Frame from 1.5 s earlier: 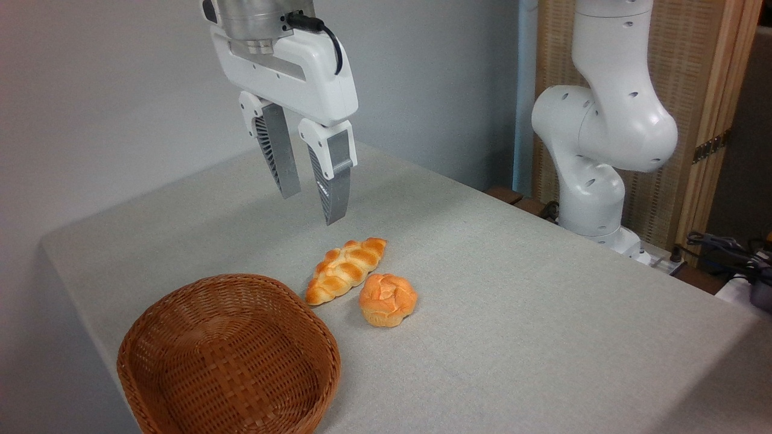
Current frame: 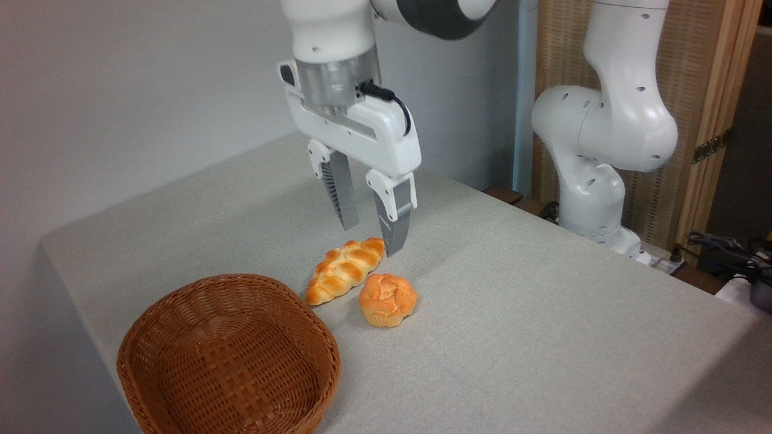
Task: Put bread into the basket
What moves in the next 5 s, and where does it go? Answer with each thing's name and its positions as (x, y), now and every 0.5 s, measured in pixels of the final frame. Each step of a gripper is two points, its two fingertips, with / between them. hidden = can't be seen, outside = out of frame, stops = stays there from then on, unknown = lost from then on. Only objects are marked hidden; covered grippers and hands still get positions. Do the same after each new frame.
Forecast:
round orange bread roll: (387, 300) (387, 300) (387, 300) (388, 299) (388, 298) (388, 297) (384, 292) (374, 288) (347, 272) (281, 305) (251, 349)
white gripper with gray fingers: (351, 227)/(394, 252) (362, 249)/(400, 274) (373, 271)/(405, 295) (377, 280)/(403, 299) (381, 288)/(399, 300) (382, 286)/(398, 298) (381, 282)/(392, 291) (372, 277)/(382, 285) (345, 259)/(354, 266) (280, 291)/(289, 298) (244, 327)/(260, 341)

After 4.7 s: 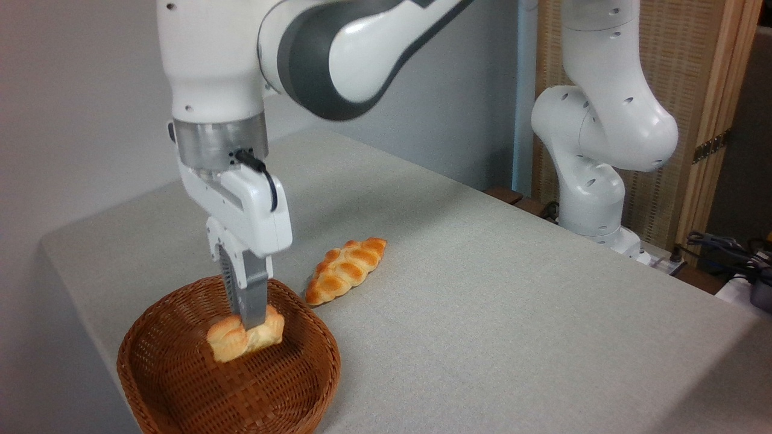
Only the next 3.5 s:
round orange bread roll: (245, 333) (256, 360) (266, 387) (273, 403) stops
white gripper with gray fingers: (245, 318)/(255, 325) (243, 333)/(263, 351) (242, 347)/(271, 377) (253, 321)/(290, 355) (282, 234)/(324, 264) (295, 200)/(340, 229) stops

